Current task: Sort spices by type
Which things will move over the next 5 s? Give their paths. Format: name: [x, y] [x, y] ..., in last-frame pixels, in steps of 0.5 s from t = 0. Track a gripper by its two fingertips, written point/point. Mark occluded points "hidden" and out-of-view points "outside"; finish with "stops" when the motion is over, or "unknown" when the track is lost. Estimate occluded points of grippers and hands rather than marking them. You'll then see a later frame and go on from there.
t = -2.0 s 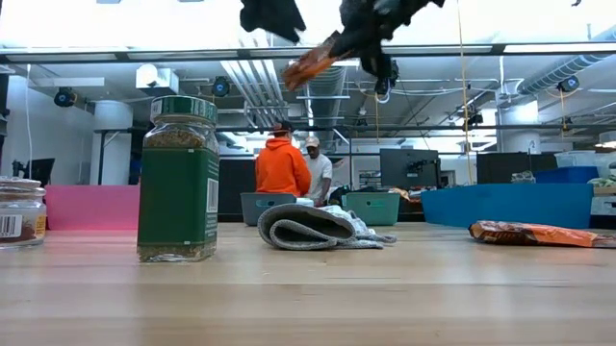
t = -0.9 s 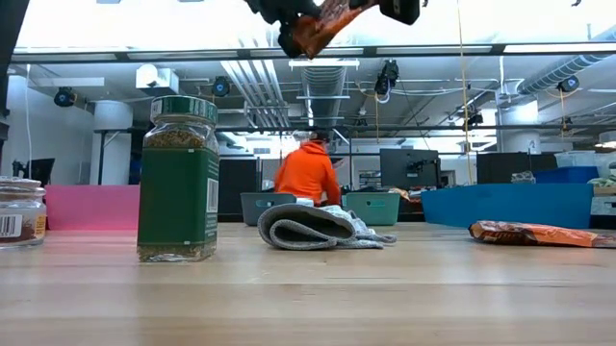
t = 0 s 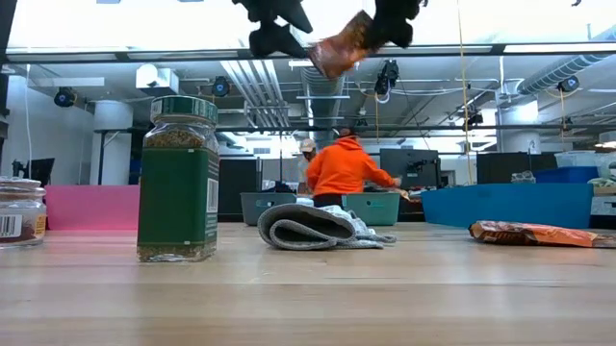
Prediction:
orange taco seasoning packet: [344, 47] [359, 121] [366, 140] [372, 159] [370, 172] [370, 184] [370, 187] [369, 187] stops
robot's left gripper: [303, 53]/[308, 30] [278, 25]/[288, 3] outside outside outside outside outside outside outside outside outside
robot's right gripper: [366, 51]/[366, 51] [375, 115]/[375, 115] [381, 146]/[381, 146] [388, 163]/[388, 163] [378, 167]/[378, 167] [382, 182]/[382, 182] [376, 183]/[376, 183] [378, 180]/[378, 180] [376, 176]/[376, 176] stops

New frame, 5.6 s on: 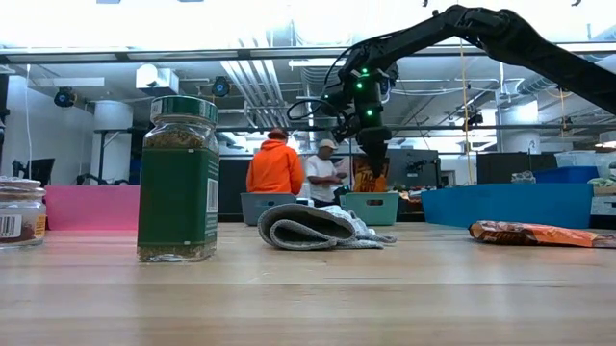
robot's left gripper: outside outside outside outside [180, 3]/outside outside outside [86, 45]/[64, 15] [47, 123]/[3, 103] [41, 177]/outside [31, 223]/outside
robot's right gripper: [378, 177]/[378, 177] [377, 178]/[377, 178] [379, 176]/[378, 175] [373, 136]/[376, 135] [353, 45]/[356, 51] [367, 3]/[369, 11] outside outside outside/[388, 9] outside/[389, 17] outside/[388, 22]

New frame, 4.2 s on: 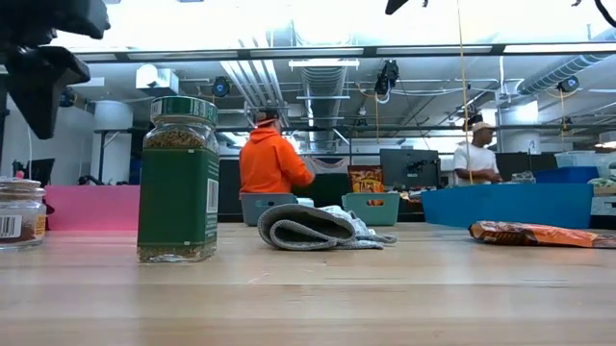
small glass jar of red spice: [16, 212] [16, 212] [16, 212] [25, 183] [174, 43] [278, 8] hidden hidden hidden hidden hidden
robot's left gripper: [47, 137]/outside [33, 197]/outside [29, 226]/outside [34, 180]/[4, 174] [193, 33]/[188, 20] outside outside outside outside outside outside
robot's right gripper: outside/[388, 13] outside/[389, 19] [373, 0]/[386, 23] [373, 9]/[384, 27] outside outside outside outside outside outside outside

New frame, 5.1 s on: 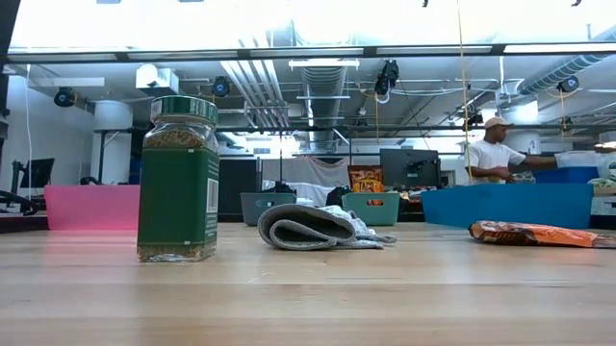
small glass jar of red spice: hidden hidden hidden hidden hidden [332, 13] [331, 16] [336, 20] [366, 32] [406, 73] [441, 121]
robot's left gripper: outside outside outside outside [332, 8]/[338, 3] [338, 15]/[344, 9] [337, 16]/[343, 11] [336, 17]/[343, 11] [332, 18]/[340, 11] [305, 11]/[313, 3] outside
robot's right gripper: outside outside outside outside outside outside/[364, 4] outside/[347, 26] [328, 9]/[339, 21] [343, 16]/[354, 27] [400, 67]/[411, 73] [429, 109]/[439, 113]

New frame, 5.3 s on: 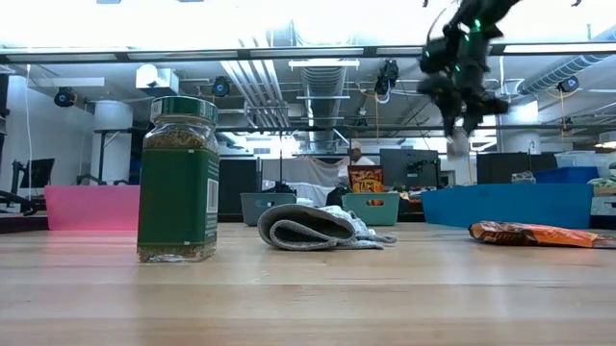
small glass jar of red spice: [458, 144] [468, 164] [474, 183] hidden hidden hidden hidden hidden hidden hidden hidden
robot's right gripper: [449, 138]/[460, 142] [477, 165]/[490, 168] [468, 177]/[481, 180] [462, 191]/[475, 194] [463, 200]/[476, 203] [454, 184]/[479, 190] [423, 99]/[440, 109] [408, 82]/[424, 93] [403, 78]/[418, 89] stops

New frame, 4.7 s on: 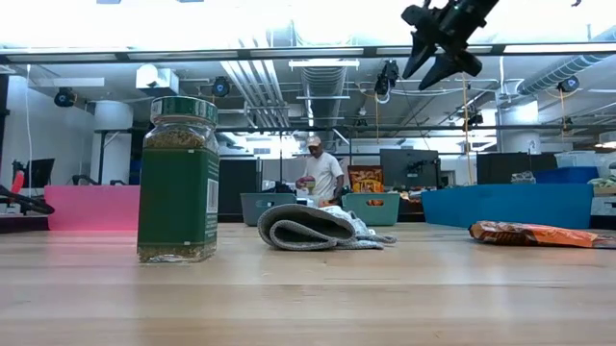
red and white spice tin: hidden hidden hidden hidden hidden hidden [223, 35] [237, 111] [258, 141] [255, 158] [261, 161]
robot's left gripper: outside outside outside outside outside outside [233, 43]/[233, 26] [243, 116]/[239, 112] [267, 142]/[265, 140] [258, 161]/[252, 160] [268, 159]/[264, 157]
robot's right gripper: [404, 79]/[417, 89] [402, 78]/[413, 88] [402, 79]/[412, 90] [400, 81]/[411, 93] [400, 81]/[411, 92] [400, 80]/[409, 91] [403, 81]/[411, 92] [405, 88]/[417, 99] [405, 103]/[420, 112] [411, 109]/[426, 117] [410, 112]/[426, 120]

